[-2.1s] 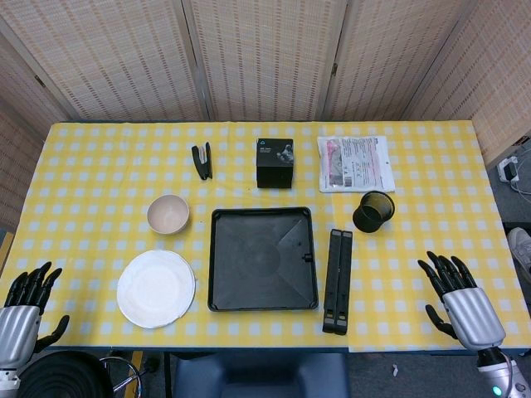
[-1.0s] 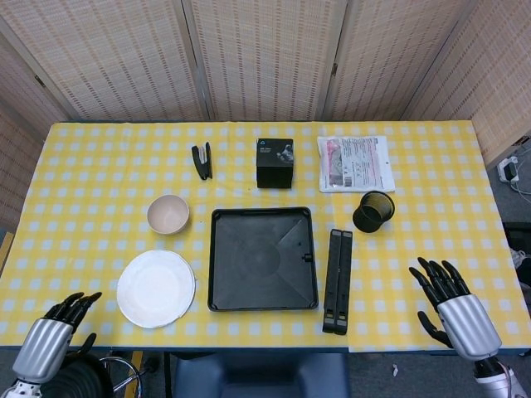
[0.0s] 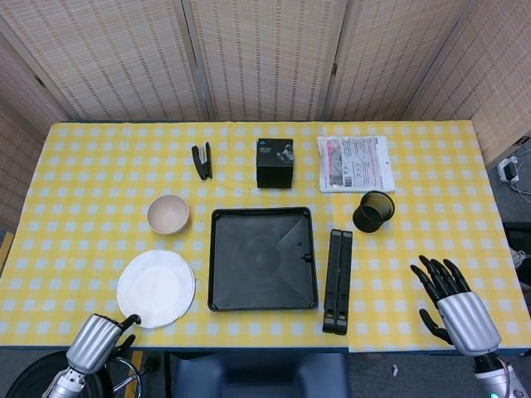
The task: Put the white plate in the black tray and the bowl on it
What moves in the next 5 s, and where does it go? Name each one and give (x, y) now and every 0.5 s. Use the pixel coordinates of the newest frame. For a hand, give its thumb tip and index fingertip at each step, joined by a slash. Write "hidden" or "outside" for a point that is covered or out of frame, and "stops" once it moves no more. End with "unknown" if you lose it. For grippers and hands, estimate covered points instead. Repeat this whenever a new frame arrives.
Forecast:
white plate: (156, 289) (156, 289) (156, 289) (156, 289) (156, 289) (155, 284) (142, 285) (128, 281) (153, 277) (191, 271) (226, 264)
left robot hand: (134, 336)/(139, 323) (136, 332)/(142, 316) (137, 329)/(144, 313) (138, 326)/(145, 309) (142, 327)/(147, 313) (138, 320)/(139, 312) (122, 316)/(120, 310) (108, 316)/(106, 311) (129, 314)/(128, 308) (167, 305)/(166, 299) (202, 295)/(202, 288)
right robot hand: (421, 310)/(412, 266) (421, 309)/(411, 265) (419, 309)/(409, 265) (421, 309)/(411, 265) (426, 309)/(417, 264) (425, 309)/(416, 265) (424, 311)/(415, 266) (427, 313)/(418, 268) (431, 317)/(422, 271) (434, 319)/(426, 273) (442, 316)/(436, 269)

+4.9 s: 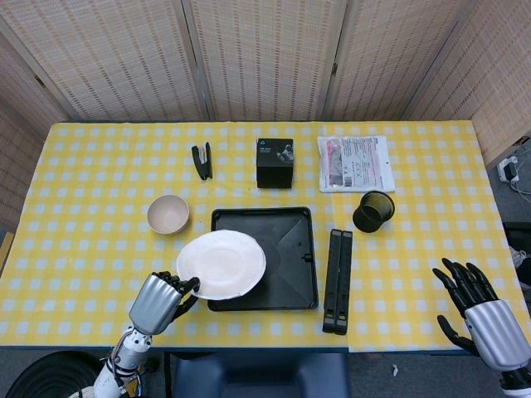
white plate: (221, 265) (250, 262) (266, 257) stops
left robot hand: (196, 296)/(196, 289) (226, 289)/(227, 283) (241, 282)/(246, 275) (246, 280)/(253, 268) (233, 285)/(248, 263) (193, 262)/(200, 246) (177, 245)/(179, 233) (175, 239)/(178, 226) (172, 235)/(174, 221) (169, 232)/(169, 221) (171, 231)/(170, 225)
right robot hand: (440, 317)/(433, 269) (450, 313)/(446, 266) (461, 308)/(462, 260) (461, 308)/(461, 260) (457, 312)/(456, 263) (446, 314)/(442, 266) (446, 312)/(441, 265) (449, 309)/(446, 262) stops

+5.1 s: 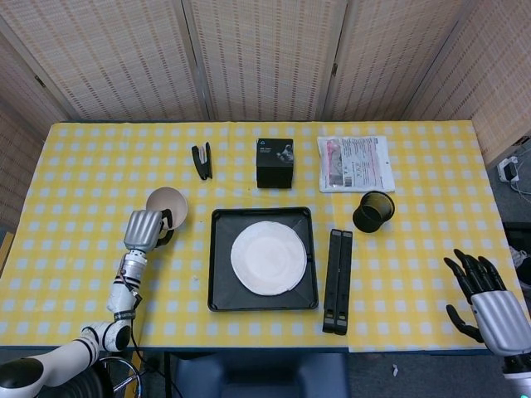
beige bowl: (167, 208) (191, 224) (230, 247) (258, 251) (270, 253) (274, 255) (270, 254) (264, 248) (273, 245) stops
left robot hand: (172, 231)/(170, 226) (195, 248)/(193, 242) (227, 274)/(227, 269) (253, 276)/(253, 271) (263, 277)/(264, 271) (266, 279)/(267, 273) (264, 278)/(266, 271) (264, 274)/(269, 263) (247, 270)/(258, 247) (172, 252)/(179, 222) (87, 293)/(81, 251)
right robot hand: (448, 306)/(445, 259) (442, 312)/(436, 265) (443, 322)/(436, 274) (453, 320)/(448, 272) (465, 319)/(464, 269) (469, 319)/(469, 269) (469, 318)/(468, 269) (469, 318)/(469, 269) (463, 318)/(462, 269) (451, 316)/(447, 269) (440, 307)/(436, 261)

